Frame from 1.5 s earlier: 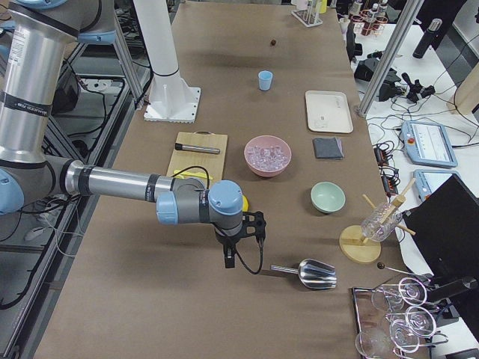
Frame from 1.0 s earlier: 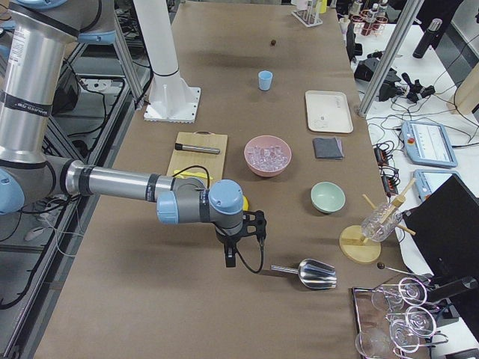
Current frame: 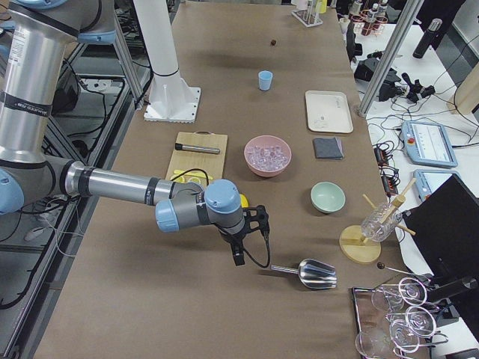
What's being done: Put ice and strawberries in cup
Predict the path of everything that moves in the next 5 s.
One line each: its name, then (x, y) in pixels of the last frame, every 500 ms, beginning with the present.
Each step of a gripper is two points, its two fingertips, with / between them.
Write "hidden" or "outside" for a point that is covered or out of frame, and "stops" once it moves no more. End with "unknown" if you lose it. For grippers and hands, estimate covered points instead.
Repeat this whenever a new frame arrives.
clear ice cube: (255, 153) hidden hidden hidden (255, 153) (255, 153) (255, 153) (253, 152) (254, 149) (258, 145) (264, 127)
robot's right gripper: (236, 235)/(240, 260) (249, 227)/(254, 252) (267, 198)/(268, 222) (276, 159)/(275, 179) (272, 136)/(270, 152) (267, 136)/(261, 149) (262, 143)/(255, 154) (256, 144)/(250, 155) (253, 147)/(250, 152) (258, 145)/(256, 149) (265, 123)/(264, 127)

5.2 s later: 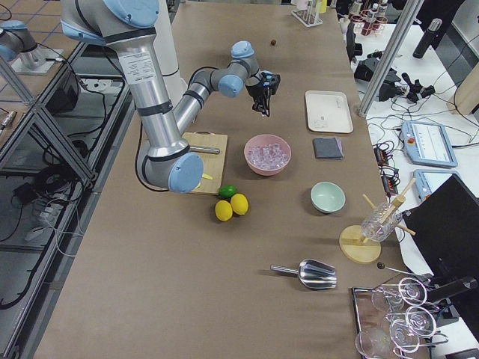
clear ice cube: (266, 114) (266, 99) (265, 84) (265, 69) hidden hidden hidden hidden hidden hidden hidden
robot's right gripper: (266, 106)/(265, 110) (262, 82)/(261, 86) (261, 69)/(260, 72) (266, 66)/(265, 69) (269, 67)/(268, 70) (270, 61)/(266, 73) (273, 74)/(269, 85) (273, 94)/(272, 107) (273, 116)/(275, 130) (266, 138)/(271, 152) (264, 149)/(267, 160)

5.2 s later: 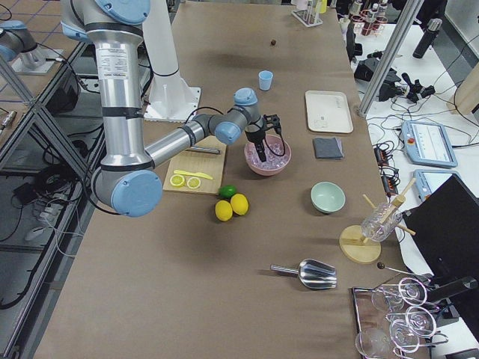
clear ice cube: (258, 160) (257, 160) (256, 160) (254, 159) (258, 142) (261, 124) (264, 107) (265, 94) (265, 81) (265, 71) hidden
robot's right gripper: (262, 151)/(265, 162) (256, 149)/(259, 159) (253, 152)/(256, 161) (253, 153)/(255, 160) (254, 152)/(255, 156) (258, 136)/(258, 140) (267, 102)/(267, 107) (264, 78)/(264, 81) (266, 67)/(266, 71) (266, 65)/(265, 71) (264, 63)/(262, 78)

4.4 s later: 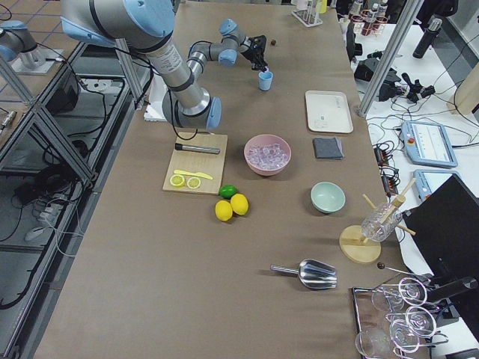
robot's right gripper: (266, 67)/(265, 71) (264, 61)/(262, 75) (267, 79)/(264, 93) (271, 98)/(272, 111) (270, 121)/(274, 135) (267, 143)/(272, 151) (264, 152)/(269, 158) (260, 151)/(263, 157) (257, 154)/(260, 160) stops

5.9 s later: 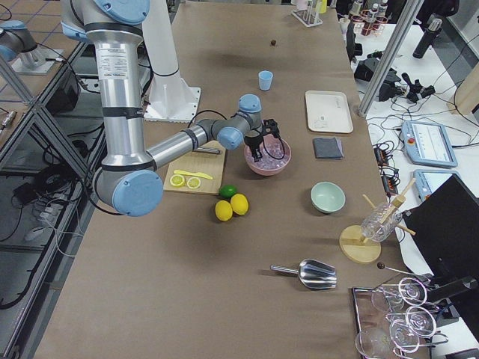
clear ice cube: (259, 159) (260, 138) (262, 117) (263, 100) (264, 86) (264, 71) hidden hidden hidden hidden hidden
robot's left gripper: outside/(267, 1) outside/(267, 1) outside/(265, 2) outside/(265, 2) outside/(265, 2) outside/(265, 2) outside/(265, 2) outside/(266, 1) (274, 1)/(269, 4) (275, 5)/(272, 10) (277, 13)/(275, 19)
robot's right gripper: (254, 156)/(257, 163) (257, 149)/(259, 154) (264, 125)/(265, 130) (264, 91)/(264, 96) (265, 72)/(264, 76) (265, 66)/(264, 70) (266, 65)/(264, 71) (269, 70)/(265, 82) (272, 100)/(271, 112) (282, 128)/(287, 142) (283, 171)/(292, 189)

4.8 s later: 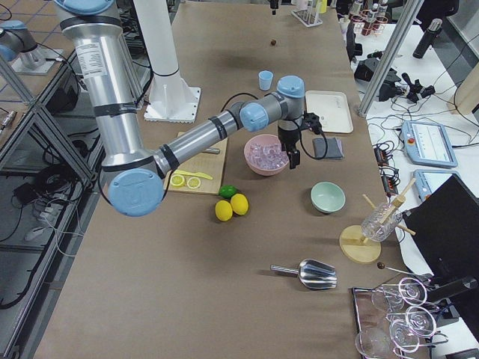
dark red strawberry: (273, 43) (273, 43) (273, 43) (273, 43) (273, 43) (273, 43) (273, 43) (273, 43) (273, 46) (270, 60) (269, 69)
robot's left gripper: (276, 9)/(274, 15) (278, 16)/(276, 23) (278, 19)/(276, 26) (276, 33)/(273, 39) (275, 38)/(272, 44) (275, 38)/(272, 44) (274, 40)/(272, 44) (274, 42)/(272, 44) (274, 45)/(273, 47) (270, 64)/(270, 64) (269, 70)/(269, 69)
robot's right gripper: (284, 154)/(292, 171) (275, 207)/(285, 230) (257, 247)/(265, 274) (253, 250)/(260, 277) stops

